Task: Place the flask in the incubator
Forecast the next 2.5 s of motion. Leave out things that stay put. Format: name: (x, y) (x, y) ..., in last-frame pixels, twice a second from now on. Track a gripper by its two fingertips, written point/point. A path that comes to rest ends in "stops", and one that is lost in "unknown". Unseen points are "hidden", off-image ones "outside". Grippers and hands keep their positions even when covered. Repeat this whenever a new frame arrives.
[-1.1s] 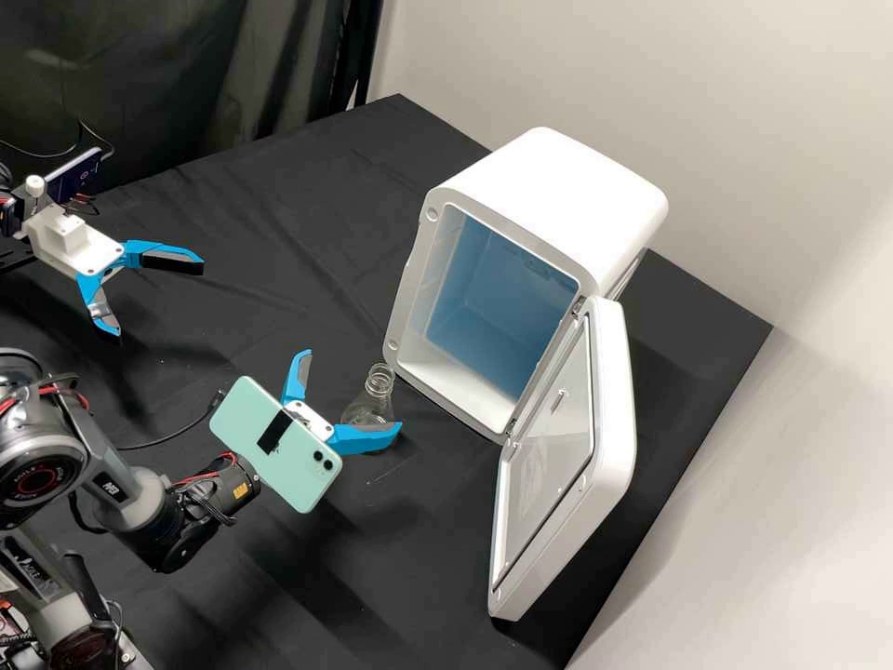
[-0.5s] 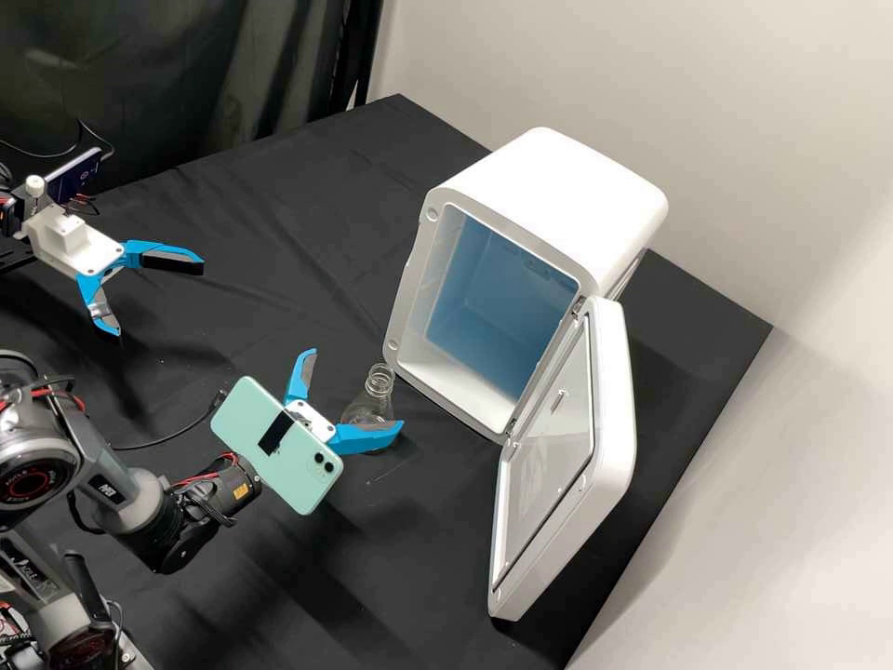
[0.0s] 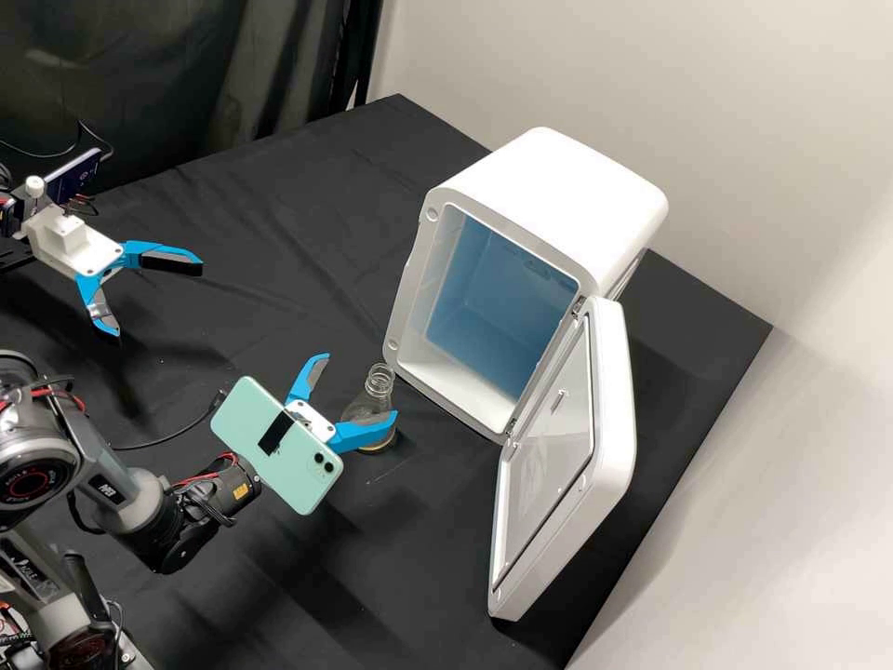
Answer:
right gripper: (329, 355)/(396, 412) (337, 359)/(389, 403) (346, 364)/(381, 394) (352, 367)/(373, 387) (359, 366)/(375, 382) (388, 362)/(402, 380)

